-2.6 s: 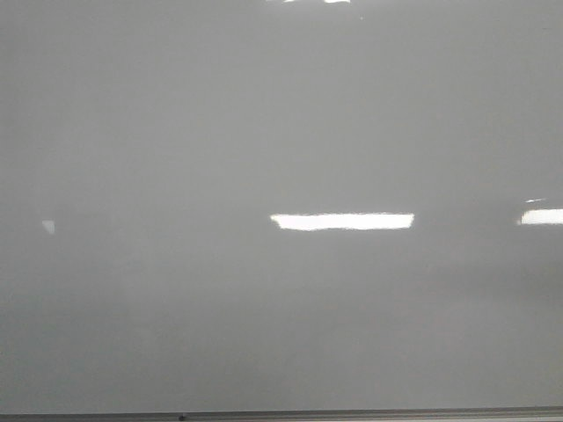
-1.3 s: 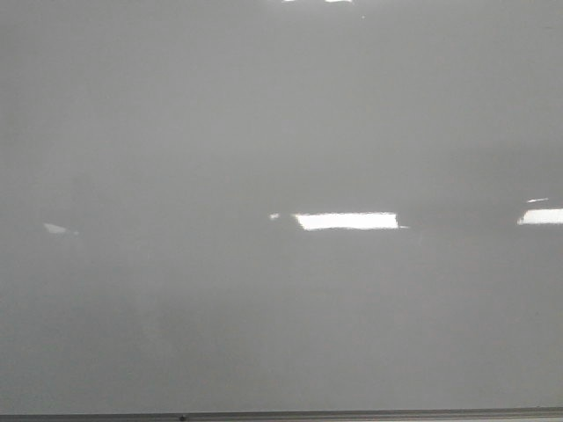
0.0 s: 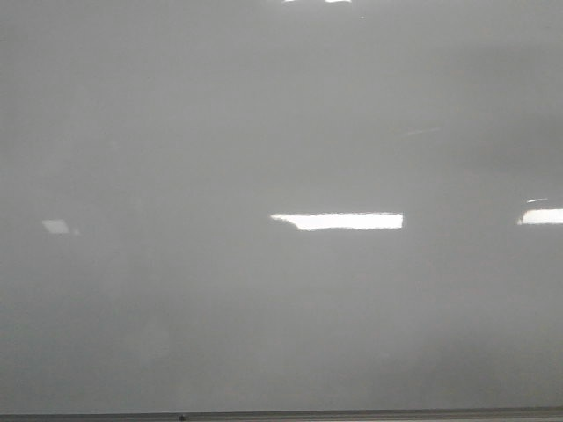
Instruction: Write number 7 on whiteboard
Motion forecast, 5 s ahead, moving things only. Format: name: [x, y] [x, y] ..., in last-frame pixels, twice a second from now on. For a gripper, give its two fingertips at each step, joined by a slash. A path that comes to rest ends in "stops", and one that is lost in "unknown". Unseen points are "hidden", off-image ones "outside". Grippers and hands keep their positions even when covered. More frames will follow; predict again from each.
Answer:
whiteboard marker with red attachment: hidden hidden hidden hidden hidden hidden hidden [205, 69] [307, 90] [301, 95] [300, 96]
left gripper: outside outside outside outside outside outside outside [171, 126]/[167, 113] [241, 172]/[235, 155] [235, 174]/[229, 158] [233, 177]/[228, 160]
right gripper: outside outside outside outside outside outside outside outside [462, 123]/[418, 62] [366, 91]/[342, 57] [359, 86]/[337, 57]

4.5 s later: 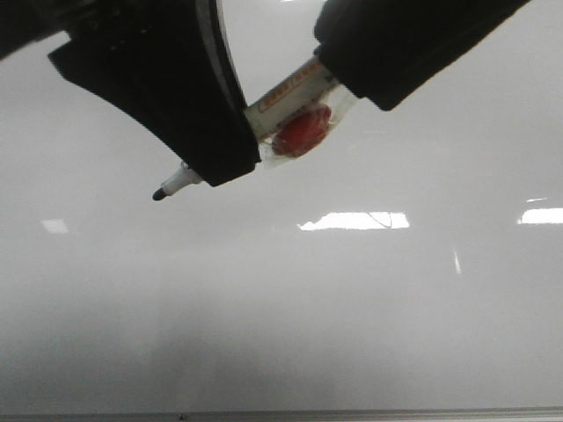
whiteboard marker with red attachment: [301, 95] [300, 96] [368, 85] [431, 9] [382, 18] [341, 28] [353, 36] [364, 44] [402, 37] [513, 15] [516, 20]
left gripper: [235, 174]/[229, 158] [233, 177]/[228, 160] [136, 29]/[132, 15] outside outside outside outside outside outside outside outside
right gripper: [362, 90]/[339, 57] [359, 85]/[337, 57] [432, 69]/[408, 46] [510, 4]/[495, 1] [432, 14]/[421, 7] [367, 26]/[360, 14] [385, 39]/[378, 26] [403, 53]/[395, 37] [462, 49]/[452, 31] outside outside

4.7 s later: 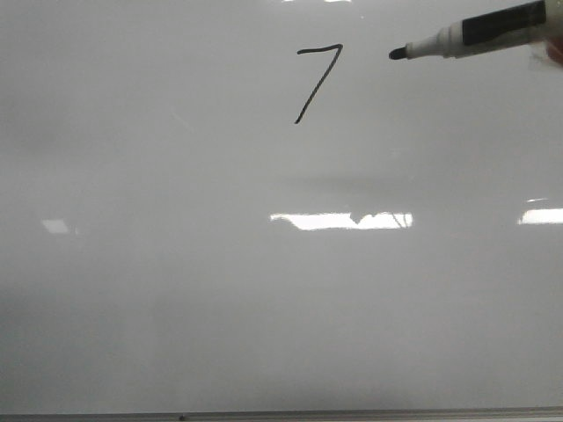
whiteboard marker with red attachment: [550, 19] [493, 21] [491, 27] [489, 33] [454, 53] [180, 15] hidden hidden hidden hidden hidden
left gripper: outside outside outside [440, 75]/[398, 79] [402, 92]/[365, 94] [150, 30]/[121, 30] outside outside outside outside outside

